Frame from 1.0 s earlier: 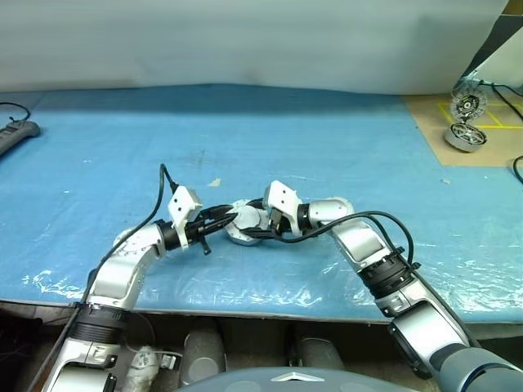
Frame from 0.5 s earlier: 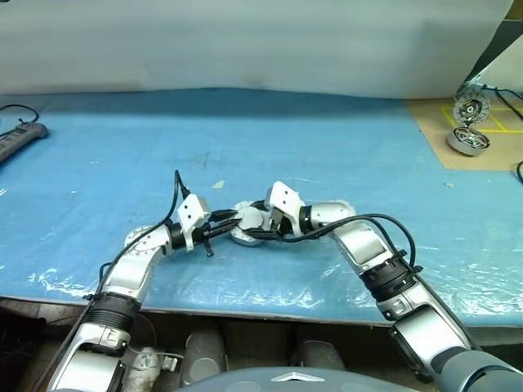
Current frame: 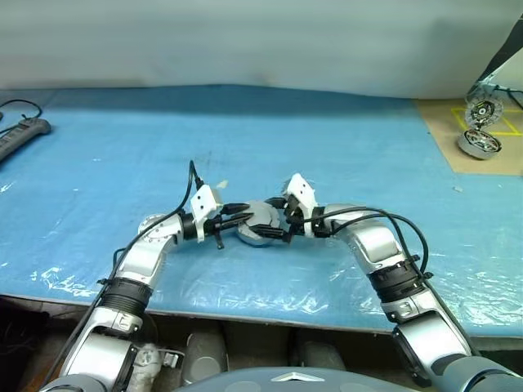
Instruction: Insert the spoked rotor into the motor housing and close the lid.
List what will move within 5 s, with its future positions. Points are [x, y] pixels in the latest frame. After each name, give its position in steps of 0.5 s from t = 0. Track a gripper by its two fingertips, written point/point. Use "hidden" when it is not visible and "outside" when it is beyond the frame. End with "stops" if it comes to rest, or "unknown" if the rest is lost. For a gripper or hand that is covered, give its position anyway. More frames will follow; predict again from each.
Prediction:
round silver motor housing: [258, 224] [264, 223] [265, 222] [262, 222] [256, 222] [251, 222] [265, 194] [261, 170] [251, 172] stops
left gripper: [254, 214]/[250, 206] [258, 217]/[254, 209] [260, 218]/[256, 210] [262, 216]/[258, 208] [264, 213]/[261, 205] [272, 209]/[268, 201] [237, 162]/[233, 158] [207, 167]/[210, 177] [234, 169]/[237, 181] [263, 155]/[258, 170] [260, 156]/[255, 169]
right gripper: [249, 228]/[265, 201] [258, 198]/[275, 178] [270, 204]/[283, 198] [273, 227]/[278, 232] [267, 228]/[273, 234] [261, 229]/[267, 236] [279, 200]/[285, 209] [276, 176]/[279, 187] [268, 179]/[272, 189] stops

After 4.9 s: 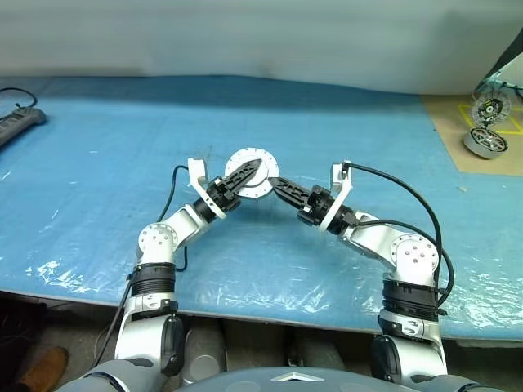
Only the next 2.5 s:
round silver motor housing: [252, 173] [246, 155] [219, 153] [205, 158] [204, 160] [201, 162]
left gripper: [261, 159]/[256, 172] [255, 141]/[249, 155] [226, 140]/[222, 152] [210, 144]/[201, 151] [205, 138]/[182, 137] [208, 144]/[174, 136]
right gripper: [268, 178]/[272, 189] [270, 172]/[276, 183] [275, 176]/[280, 184] [287, 179]/[290, 186] [311, 170]/[314, 178] [342, 171]/[343, 178]

